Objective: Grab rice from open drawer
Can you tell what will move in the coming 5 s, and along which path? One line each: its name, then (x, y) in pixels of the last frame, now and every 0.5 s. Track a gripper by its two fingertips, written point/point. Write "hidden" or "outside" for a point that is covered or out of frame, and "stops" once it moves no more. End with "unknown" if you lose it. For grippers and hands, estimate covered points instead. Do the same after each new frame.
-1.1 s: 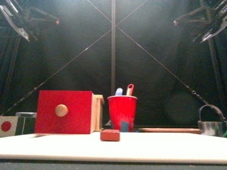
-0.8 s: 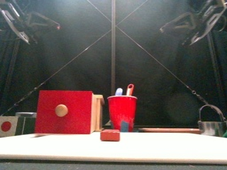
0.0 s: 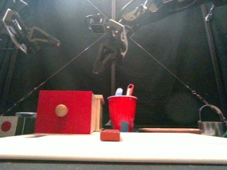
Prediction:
left gripper: (59, 44)/(59, 45) (59, 56)/(58, 57) (57, 64)/(56, 65) stops
right gripper: (95, 72)/(96, 73) (80, 89)/(82, 90) (76, 98)/(79, 99) (75, 103)/(81, 103) (77, 106)/(82, 106) (77, 109)/(83, 109) (78, 112)/(83, 112) (79, 115)/(84, 115) (79, 120)/(84, 120) (79, 123)/(84, 122) (80, 119)/(84, 119)

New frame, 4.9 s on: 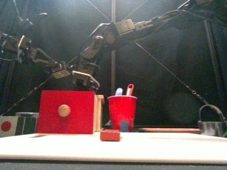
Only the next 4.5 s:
white rice block: hidden hidden (83, 75) (131, 75) (156, 100) (160, 116) (160, 131) stops
left gripper: (57, 64)/(56, 65) (57, 64)/(56, 65) (57, 64)/(56, 65) (58, 61)/(58, 62) (58, 60)/(58, 62) (58, 60)/(58, 62) (58, 60)/(58, 62) (58, 60)/(58, 61) (60, 55)/(60, 56) (63, 47)/(62, 49)
right gripper: (80, 124)/(83, 123) (82, 102)/(85, 103) (86, 72)/(89, 75) (129, 71)/(138, 74) (149, 96)/(169, 96) (149, 113)/(174, 114) (146, 125)/(177, 127) (142, 107)/(179, 115) (140, 68)/(157, 81) (137, 57)/(142, 68)

